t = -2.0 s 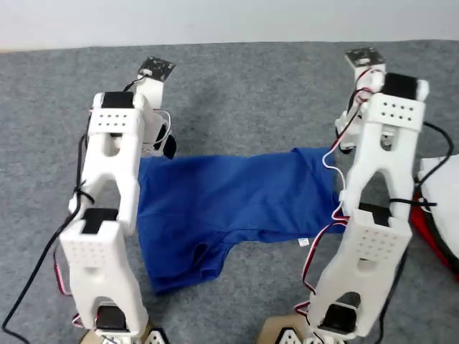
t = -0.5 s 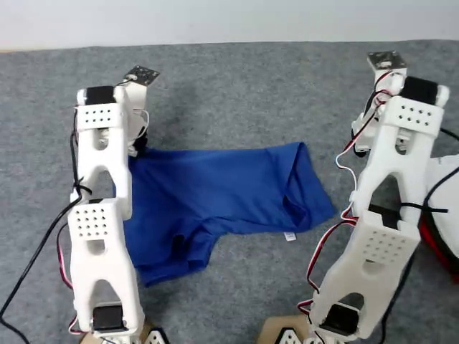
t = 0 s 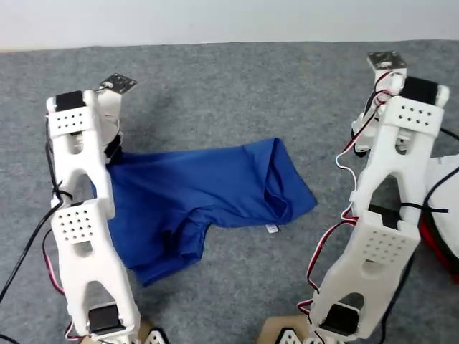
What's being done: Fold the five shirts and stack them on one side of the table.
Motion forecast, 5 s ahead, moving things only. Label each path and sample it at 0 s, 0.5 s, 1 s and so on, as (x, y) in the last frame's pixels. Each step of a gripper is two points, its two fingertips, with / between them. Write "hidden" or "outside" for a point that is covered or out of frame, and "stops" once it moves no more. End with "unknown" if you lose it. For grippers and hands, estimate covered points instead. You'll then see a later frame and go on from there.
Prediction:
left gripper: (111, 163)/(115, 161) (109, 165)/(113, 163) (106, 168)/(111, 166) (111, 170)/(115, 168) (113, 172)/(118, 170) (113, 172)/(118, 170) (113, 172)/(118, 170) (113, 172)/(118, 170) (113, 171)/(119, 168) (113, 167)/(124, 162) (115, 169)/(130, 163)
right gripper: (360, 156)/(372, 158) (351, 154)/(364, 156) (309, 150)/(322, 151) (264, 147)/(279, 146) (254, 150)/(271, 148) (258, 150)/(268, 150) (271, 146)/(275, 146) (293, 143)/(298, 143) (294, 141)/(302, 141) (293, 137)/(307, 137) (291, 141)/(306, 140)

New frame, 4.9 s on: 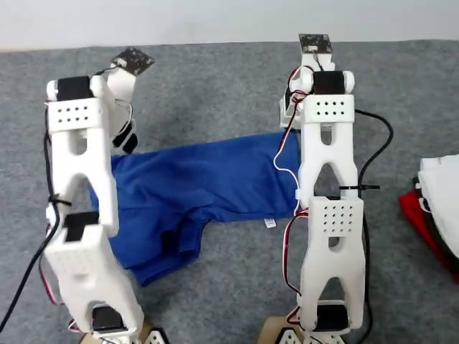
left gripper: (115, 158)/(130, 153) (115, 213)/(130, 205) (123, 226)/(135, 219) (125, 236)/(136, 229) (126, 245)/(137, 239) (127, 255)/(137, 251) (132, 265)/(140, 275) (136, 274)/(142, 290) (140, 279)/(145, 295) (134, 278)/(136, 282) (130, 267)/(131, 270)
right gripper: (293, 133)/(308, 133) (285, 173)/(298, 169) (302, 200)/(313, 191) (309, 207)/(317, 199) (312, 209)/(319, 204) (317, 210)/(322, 207) (324, 206)/(333, 203) (335, 210)/(346, 207) (350, 226)/(361, 225) stops

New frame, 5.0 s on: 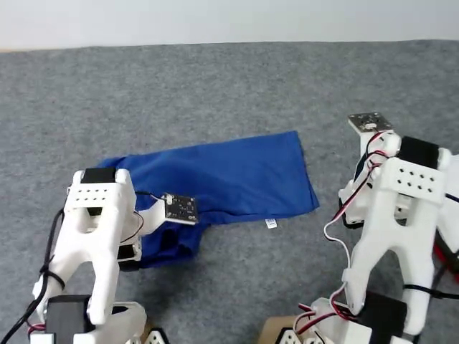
blue shirt: (195, 193) (199, 188) (203, 184) stops
left gripper: (130, 267)/(131, 270) (128, 233)/(130, 236) (126, 200)/(128, 203) (127, 180)/(131, 185) (131, 169)/(138, 178) (158, 179)/(163, 193) (174, 200)/(176, 213) (168, 205)/(170, 215) (163, 189)/(166, 201) (157, 174)/(162, 186) (129, 155)/(138, 164)
right gripper: (350, 226)/(361, 225) (350, 226)/(361, 225) (350, 226)/(361, 225) (350, 226)/(361, 225) (350, 226)/(361, 225) (350, 226)/(361, 225) (342, 223)/(353, 221) (331, 221)/(343, 219) (330, 219)/(342, 217) (329, 217)/(341, 215) (311, 193)/(326, 191)

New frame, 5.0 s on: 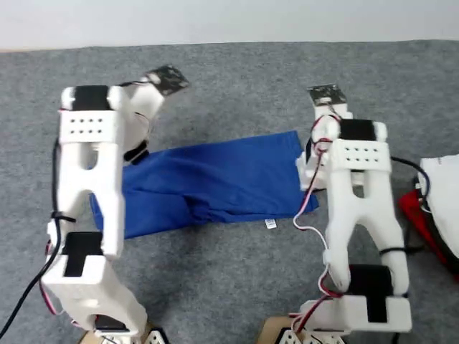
blue shirt: (203, 186) (203, 186) (203, 186) (199, 183) (179, 187) (161, 191) (152, 190) (145, 189) (141, 188) stops
left gripper: (129, 155)/(138, 164) (85, 158)/(97, 166) (86, 161)/(98, 168) (63, 156)/(75, 162) (0, 188)/(11, 192) outside outside outside outside outside outside
right gripper: (311, 193)/(326, 191) (298, 180)/(313, 178) (283, 176)/(293, 175) (280, 155)/(284, 154) (231, 152)/(235, 150) (174, 176)/(178, 173) (143, 183)/(147, 180) (119, 187)/(122, 184) (106, 188)/(112, 183) (112, 184)/(121, 176) (131, 184)/(140, 175)

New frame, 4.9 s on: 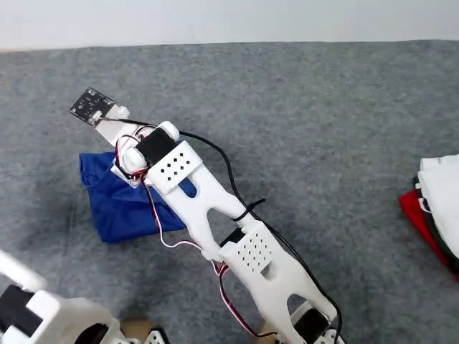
left gripper: outside outside outside outside (0, 240)/(7, 247) (0, 240)/(7, 247) (0, 240)/(8, 246) (0, 238)/(10, 244) (1, 228)/(11, 233) (19, 216)/(30, 221) (9, 230)/(20, 233)
right gripper: (130, 183)/(140, 173) (135, 191)/(142, 183) (136, 193)/(144, 186) (136, 191)/(144, 182) (136, 186)/(146, 176) (120, 203)/(128, 193) (106, 225)/(111, 218) (123, 211)/(131, 202) (128, 214)/(137, 204) (144, 201)/(155, 192) (176, 197)/(190, 190)

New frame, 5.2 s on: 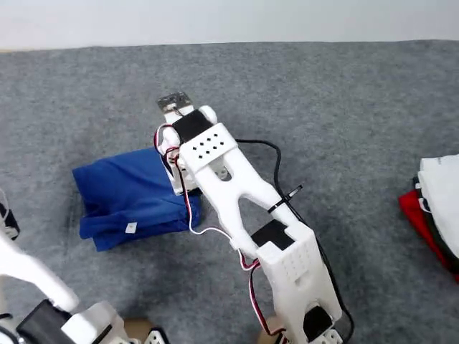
blue shirt: (137, 196) (138, 196) (141, 201) (141, 200) (141, 200) (141, 200) (144, 196) (148, 190) stops
right gripper: (189, 196)/(204, 190) (174, 208)/(187, 202) (185, 221)/(191, 219) (182, 198)/(191, 195) (180, 175)/(192, 172) (177, 151)/(193, 148) (167, 162)/(177, 159) (168, 164)/(177, 161) (143, 177)/(158, 171) (149, 189)/(164, 183) (155, 201)/(171, 195)

